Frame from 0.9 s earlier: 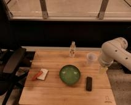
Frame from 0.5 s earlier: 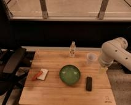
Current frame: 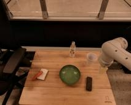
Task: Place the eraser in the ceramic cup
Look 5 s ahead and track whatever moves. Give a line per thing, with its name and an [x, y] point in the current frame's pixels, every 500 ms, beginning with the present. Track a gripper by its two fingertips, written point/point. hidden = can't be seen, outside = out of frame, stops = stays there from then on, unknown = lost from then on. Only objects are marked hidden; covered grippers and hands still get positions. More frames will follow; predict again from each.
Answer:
black eraser: [89, 84] [89, 84] [89, 84] [89, 84] [89, 84] [89, 84] [89, 84] [89, 84] [89, 84] [89, 82] [89, 79]
robot's right gripper: [100, 74]/[97, 62] [100, 74]/[97, 62] [100, 74]/[97, 62] [97, 78]/[94, 66] [95, 81]/[91, 69] [95, 82]/[88, 71] [97, 84]/[88, 74] [95, 85]/[87, 76] [94, 86]/[86, 77] [94, 88]/[85, 79] [93, 88]/[85, 81]

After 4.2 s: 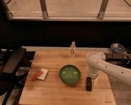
black eraser: [89, 84] [89, 81] [89, 78] [90, 75] [90, 72] [90, 69] [90, 66] [90, 63] [91, 60] [91, 57] [91, 54]
robot's right gripper: [94, 86]/[86, 77] [94, 89]/[85, 80] [93, 87]/[85, 80] [90, 84]/[86, 80] [90, 82]/[86, 78] [90, 77]/[85, 73] [89, 70]/[87, 69] [89, 67]/[88, 66] [92, 62]/[90, 61] [93, 54]/[91, 53] [93, 55]/[91, 53]

